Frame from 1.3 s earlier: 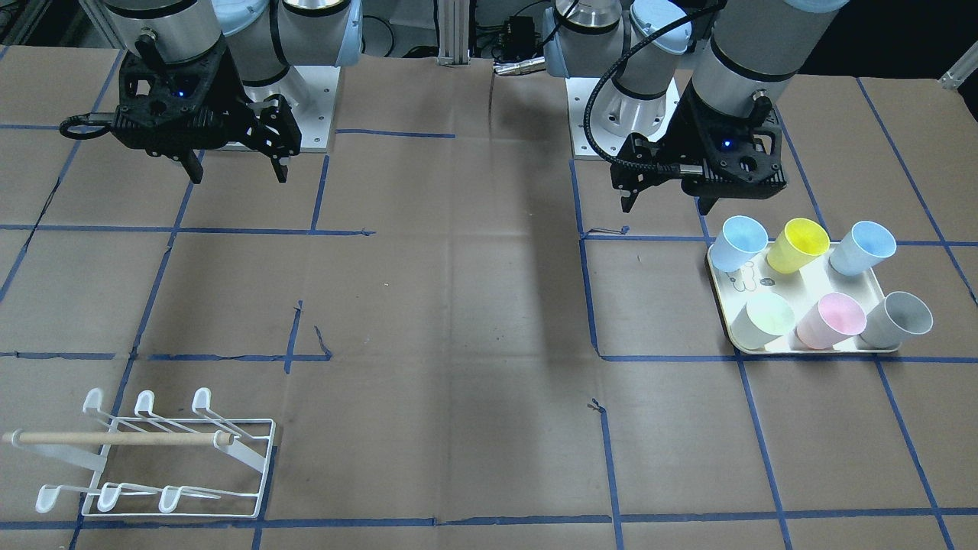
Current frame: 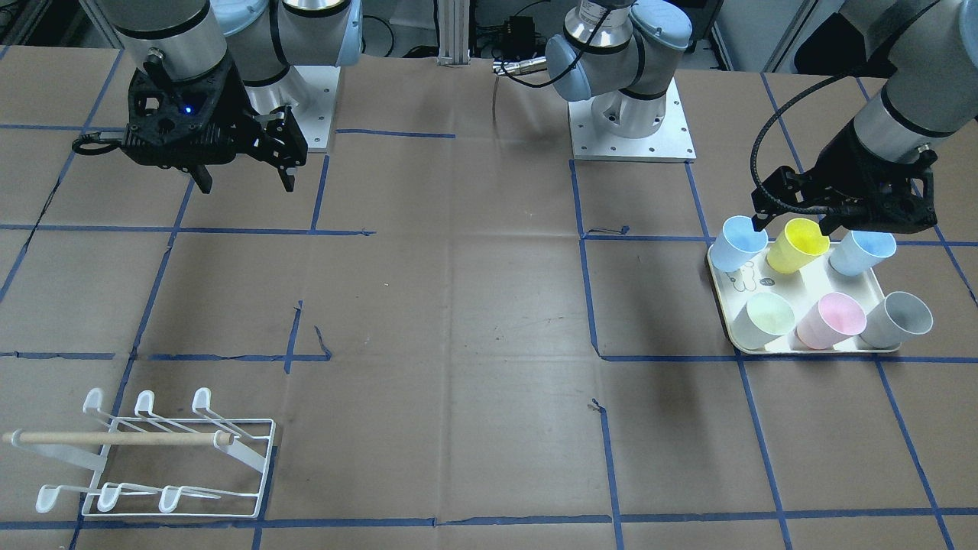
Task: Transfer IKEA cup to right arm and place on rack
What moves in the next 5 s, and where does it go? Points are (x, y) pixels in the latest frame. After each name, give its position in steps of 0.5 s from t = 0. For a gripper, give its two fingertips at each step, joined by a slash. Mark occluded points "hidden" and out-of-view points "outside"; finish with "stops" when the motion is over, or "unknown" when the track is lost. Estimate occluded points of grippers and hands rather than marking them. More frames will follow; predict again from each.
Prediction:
pale whitish cup: (761, 319) (761, 319) (761, 319) (761, 319) (761, 320) (765, 320) (779, 317) (787, 333) (793, 354) (717, 374) (611, 375)
robot's left gripper: (815, 228)/(754, 225) (807, 255)/(748, 252) (795, 296)/(741, 293) (778, 311)/(726, 308) (764, 310)/(726, 309) (749, 312)/(744, 311) (766, 303)/(765, 303) (810, 291)/(808, 291) (791, 314)/(789, 314) (729, 365)/(727, 363) (596, 343)/(595, 341)
robot's right gripper: (288, 187)/(213, 188) (303, 244)/(234, 240) (291, 286)/(235, 277) (291, 283)/(243, 278) (287, 280)/(249, 272) (322, 272)/(299, 264) (376, 241)/(368, 242) (382, 199)/(382, 220) (398, 177)/(396, 206) stops

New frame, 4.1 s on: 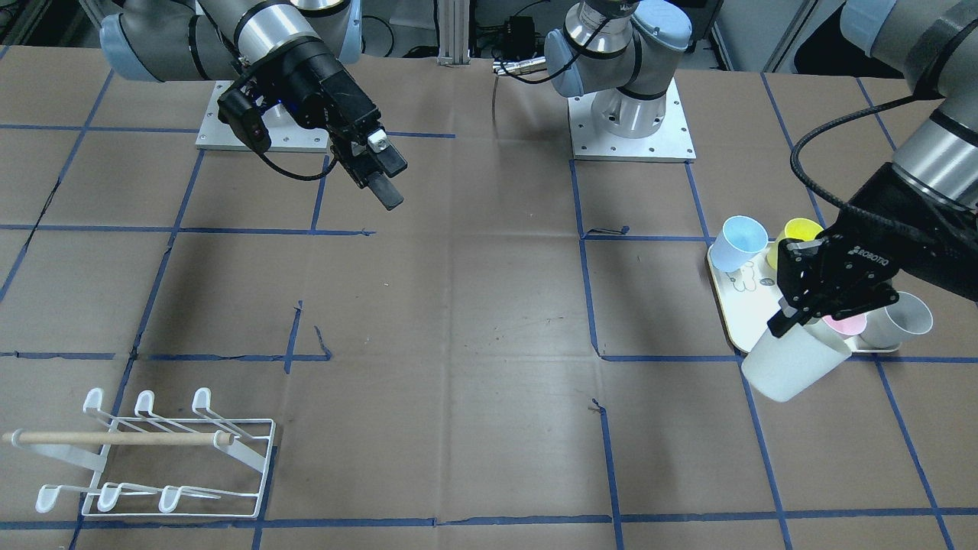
pale whitish cup: (795, 361) (684, 379) (584, 358) (496, 300) (472, 288) (462, 283) stops
robot's left gripper: (776, 332)/(774, 331) (693, 368)/(691, 366) (560, 324)/(558, 322) (491, 271)/(490, 269) (463, 255)/(462, 254) (460, 253)/(459, 251) (459, 253)/(458, 251) (459, 252)/(458, 251) (460, 252)/(459, 250) (460, 252)/(459, 250) (471, 268)/(459, 249)
robot's right gripper: (398, 175)/(396, 204) (395, 176)/(394, 205) (395, 179)/(393, 208) (399, 214)/(397, 232) (395, 248)/(393, 261) (412, 272)/(406, 282) (432, 284)/(424, 292) (448, 279)/(438, 287) (455, 278)/(445, 286) stops

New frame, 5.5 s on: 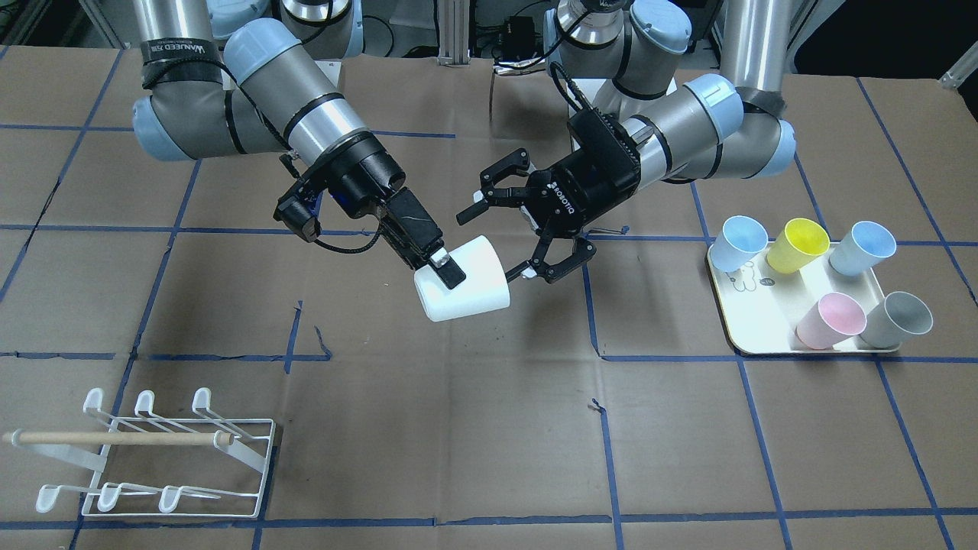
pale whitish cup: (463, 281) (399, 315) (335, 350) (260, 394) (165, 456) (131, 486) (145, 489) (160, 492) (181, 499) stops
robot's left gripper: (501, 281)/(463, 224) (580, 294)/(531, 236) (661, 368)/(600, 324) (701, 403)/(637, 385) (701, 322)/(631, 322) (707, 237)/(638, 242) (737, 199)/(668, 202) (778, 182)/(718, 182) (782, 193)/(726, 191) (771, 228)/(719, 225) (747, 247)/(699, 243)
robot's right gripper: (456, 283)/(448, 288) (427, 299)/(421, 307) (362, 327)/(346, 342) (282, 379)/(234, 396) (190, 452)/(123, 465) (142, 502)/(76, 513) (164, 501)/(102, 511) (182, 489)/(124, 499) (195, 479)/(116, 491) (190, 479)/(109, 492) (193, 444)/(106, 461)

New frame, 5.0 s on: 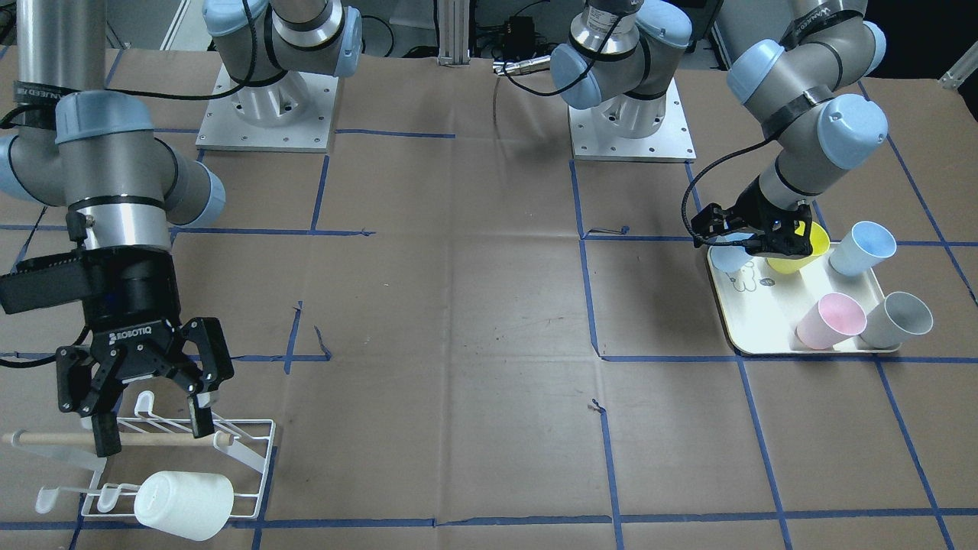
light blue cup: (738, 243) (740, 243) (742, 244) (751, 246) (775, 250) (799, 254) (760, 283) (691, 326) (621, 368) (574, 364) (524, 337)
robot's left gripper: (745, 247)/(698, 243) (739, 242)/(692, 238) (737, 239)/(703, 237) (736, 236)/(735, 236) (758, 216)/(756, 216) (783, 225)/(781, 225) (785, 272)/(783, 271) (728, 310)/(727, 309) (618, 344)/(617, 342) (555, 320)/(554, 318) (494, 291)/(493, 289)
robot's right gripper: (198, 439)/(112, 456) (271, 353)/(200, 376) (356, 304)/(311, 329) (386, 292)/(369, 309) (388, 283)/(396, 299) (396, 271)/(406, 290) (391, 272)/(403, 293) (389, 274)/(401, 294) (388, 275)/(399, 295) (387, 277)/(399, 297) (379, 301)/(391, 313)

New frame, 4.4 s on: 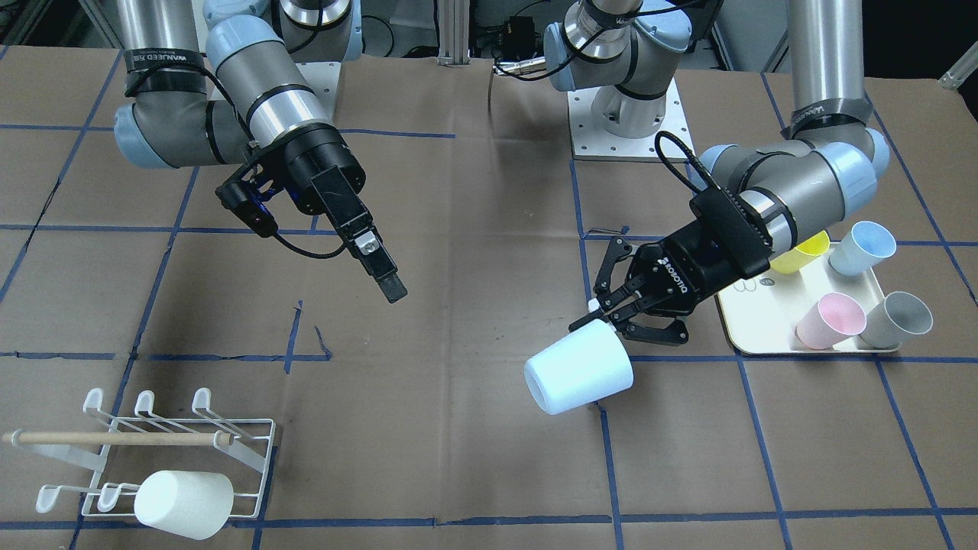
light blue cup: (579, 367) (529, 340) (491, 319) (491, 319) (491, 319) (491, 319) (491, 319) (491, 319) (491, 319) (492, 319) (483, 324)
robot's left gripper: (561, 325)/(560, 323) (497, 292)/(496, 290) (489, 290)/(488, 288) (488, 291)/(487, 289) (489, 291)/(488, 289) (489, 291)/(488, 289) (489, 291)/(488, 289) (489, 291)/(489, 290) (489, 291)/(489, 289) (490, 292)/(489, 290) (503, 309)/(483, 272)
robot's right gripper: (387, 277)/(399, 296) (380, 298)/(392, 311) (382, 313)/(389, 321) (404, 316)/(406, 320) (432, 322)/(429, 325) (453, 326)/(447, 330) (468, 330)/(460, 332) (473, 338)/(464, 339) (475, 344)/(467, 344) stops

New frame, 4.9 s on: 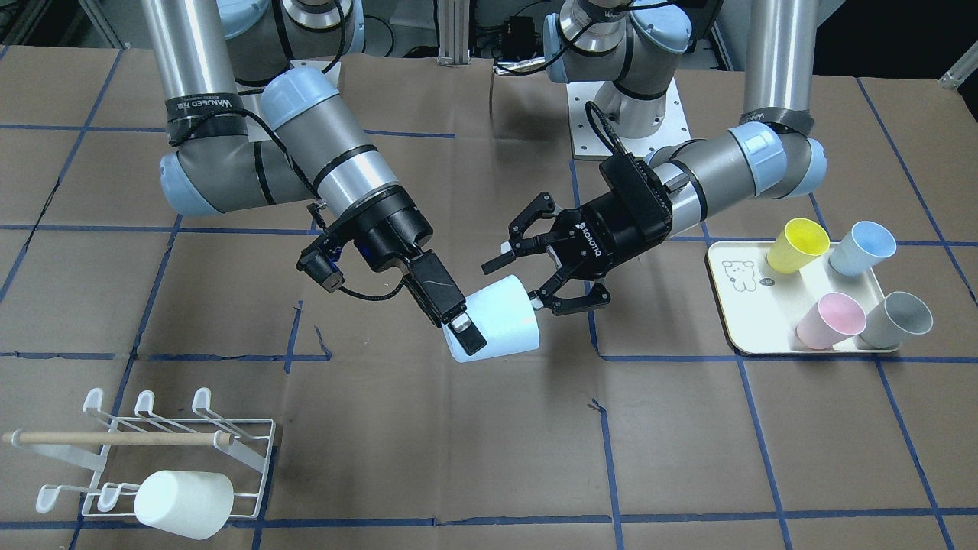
light blue cup: (492, 319) (451, 339) (411, 358) (327, 388) (158, 440) (53, 485) (18, 502) (19, 506) (48, 509) (73, 511) (74, 508)
robot's left gripper: (498, 304)/(485, 280) (544, 324)/(504, 257) (641, 357)/(588, 292) (713, 437)/(647, 396) (698, 405)/(631, 392) (709, 294)/(640, 291) (729, 243)/(657, 243) (725, 233)/(654, 235) (713, 233)/(641, 235) (706, 238)/(634, 239) (703, 237)/(632, 238)
robot's right gripper: (477, 347)/(469, 347) (477, 347)/(469, 347) (436, 368)/(430, 370) (323, 411)/(302, 422) (168, 454)/(122, 467) (25, 495)/outside outside (10, 523)/outside (45, 512)/outside (52, 504)/outside (44, 504)/outside

